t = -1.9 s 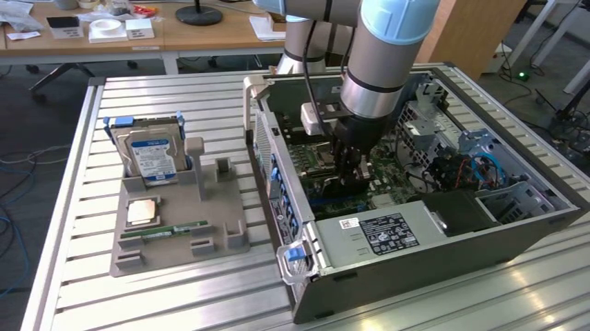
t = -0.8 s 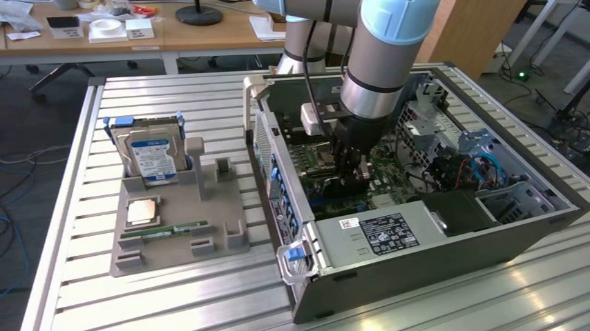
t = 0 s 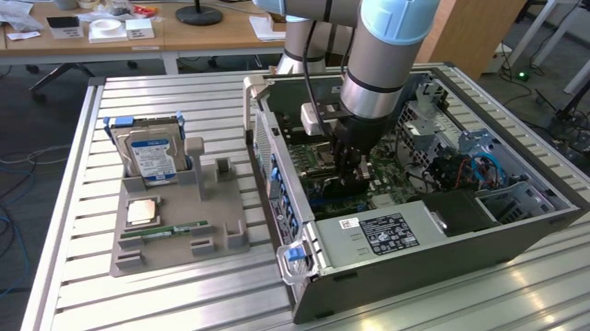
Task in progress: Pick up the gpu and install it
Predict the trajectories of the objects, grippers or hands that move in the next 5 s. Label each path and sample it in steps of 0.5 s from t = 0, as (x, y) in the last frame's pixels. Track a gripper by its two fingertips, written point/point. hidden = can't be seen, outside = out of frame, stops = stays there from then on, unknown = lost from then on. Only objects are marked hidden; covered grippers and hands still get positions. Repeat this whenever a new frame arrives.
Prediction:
gripper: (337, 181)/(340, 189) (337, 181)/(340, 189) (337, 181)/(340, 189) (336, 177)/(342, 193) (335, 175)/(343, 193) (337, 168)/(345, 187) (340, 160)/(348, 179) (342, 153)/(350, 172) stops

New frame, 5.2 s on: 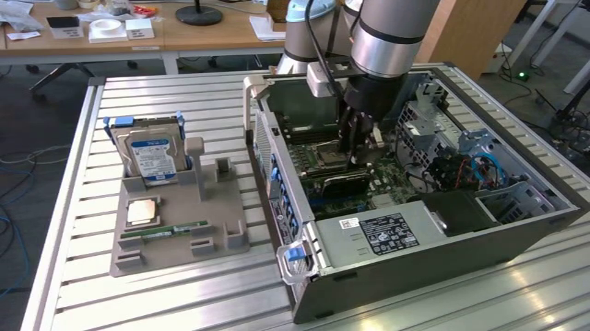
gripper: (342, 152)/(351, 170) (344, 157)/(348, 166) (346, 161)/(347, 162) (346, 161)/(346, 161) (346, 161)/(346, 161) (346, 161)/(346, 161) (346, 163)/(346, 163) (345, 165)/(345, 166) (344, 168)/(344, 168) stops

